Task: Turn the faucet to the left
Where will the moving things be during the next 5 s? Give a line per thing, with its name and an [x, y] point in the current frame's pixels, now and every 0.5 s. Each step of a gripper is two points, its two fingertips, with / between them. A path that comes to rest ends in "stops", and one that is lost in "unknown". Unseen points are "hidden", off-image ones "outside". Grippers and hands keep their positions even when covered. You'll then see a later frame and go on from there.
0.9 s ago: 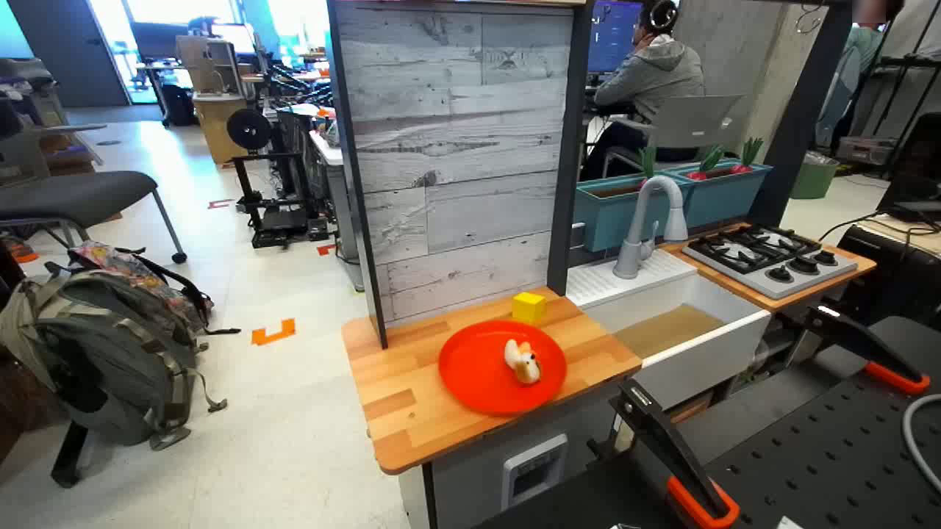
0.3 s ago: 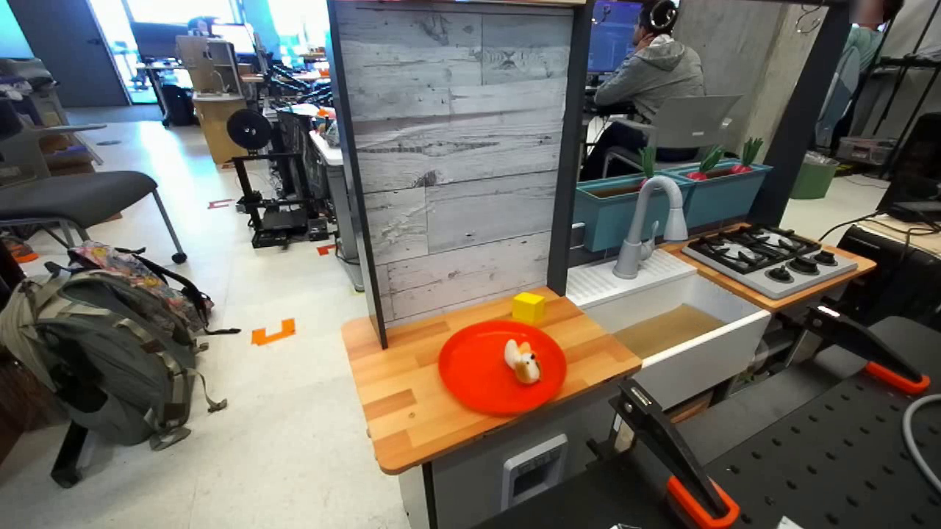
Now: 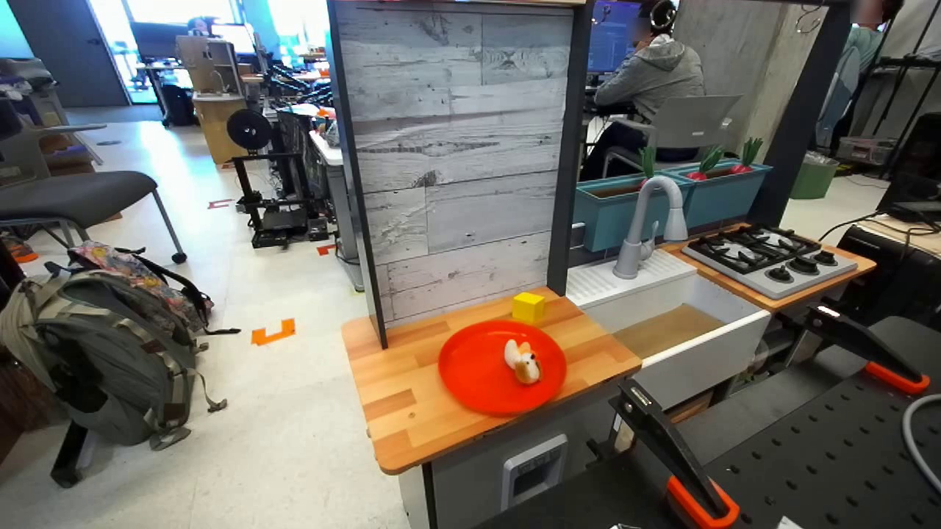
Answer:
gripper: outside [856, 6]/outside [824, 79]/[751, 74] [788, 143]/[722, 140] [757, 173]/[695, 174] [755, 177]/[693, 180] [746, 197]/[687, 200] [731, 205]/[677, 210] [707, 204]/[667, 209] [688, 208]/[676, 210] [683, 208]/[670, 209]

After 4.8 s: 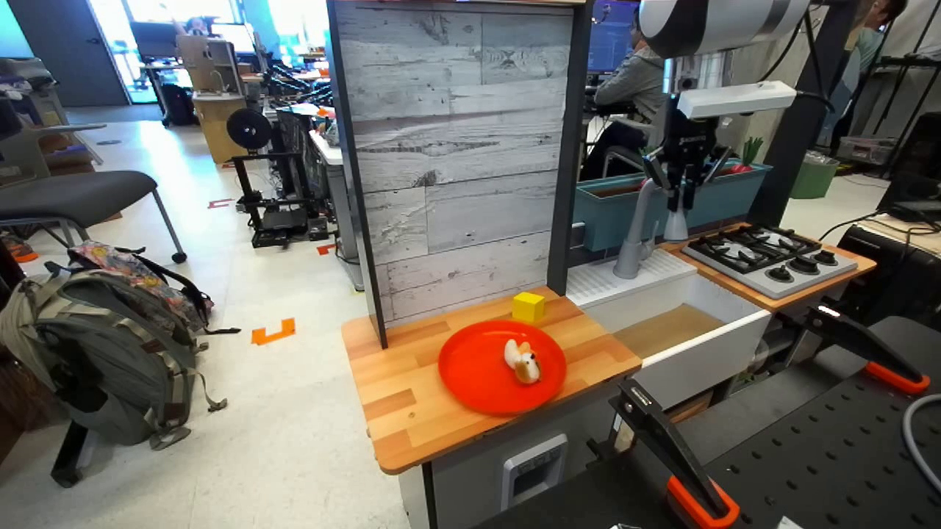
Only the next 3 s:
gray toy faucet: [651, 225] [644, 225] [638, 225] stops
gripper: [687, 208]/[675, 210] [676, 208]/[663, 208] [662, 208]/[649, 206] [658, 207]/[646, 205] [601, 196]/[590, 193] [603, 195]/[583, 188] [635, 191]/[589, 174]

